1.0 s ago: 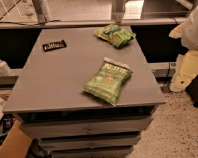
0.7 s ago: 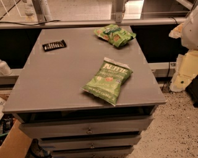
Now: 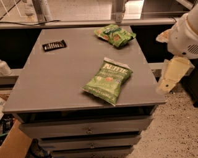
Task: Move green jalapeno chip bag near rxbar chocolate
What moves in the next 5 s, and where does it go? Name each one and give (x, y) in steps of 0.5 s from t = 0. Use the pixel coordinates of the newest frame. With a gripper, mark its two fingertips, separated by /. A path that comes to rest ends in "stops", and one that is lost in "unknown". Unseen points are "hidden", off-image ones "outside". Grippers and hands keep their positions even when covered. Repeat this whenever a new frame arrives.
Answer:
green Kettle jalapeno chip bag: (108, 81) (108, 81) (108, 81) (108, 81) (107, 81) (105, 81) (105, 78) (104, 72) (104, 60) (96, 57) (85, 52)
robot gripper with yellow fingers: (161, 91)/(157, 39) (143, 96)/(141, 48) (127, 102)/(127, 57) (116, 105)/(116, 65) (109, 102)/(109, 72) (104, 97)/(104, 77) (103, 87)/(104, 75) (103, 76)/(104, 67) (103, 64)/(105, 54) (95, 61)/(97, 52) (85, 56)/(87, 48)

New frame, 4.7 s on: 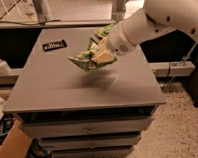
green Kettle jalapeno chip bag: (93, 56) (82, 51) (70, 46) (62, 43) (59, 43) stops
robot gripper with yellow fingers: (93, 60)/(95, 51) (81, 54)/(83, 46) (70, 48)/(72, 41) (62, 45)/(63, 38) (59, 47)/(61, 40) (59, 49)/(61, 39) (60, 54)/(60, 35) (61, 57)/(62, 28) (65, 55)/(68, 21) (79, 56)/(85, 21) (99, 60)/(108, 24)

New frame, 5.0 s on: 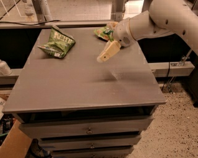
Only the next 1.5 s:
robot gripper with yellow fingers: (99, 60)/(108, 24) (93, 60)/(100, 24) (87, 59)/(91, 23) (83, 59)/(86, 23)

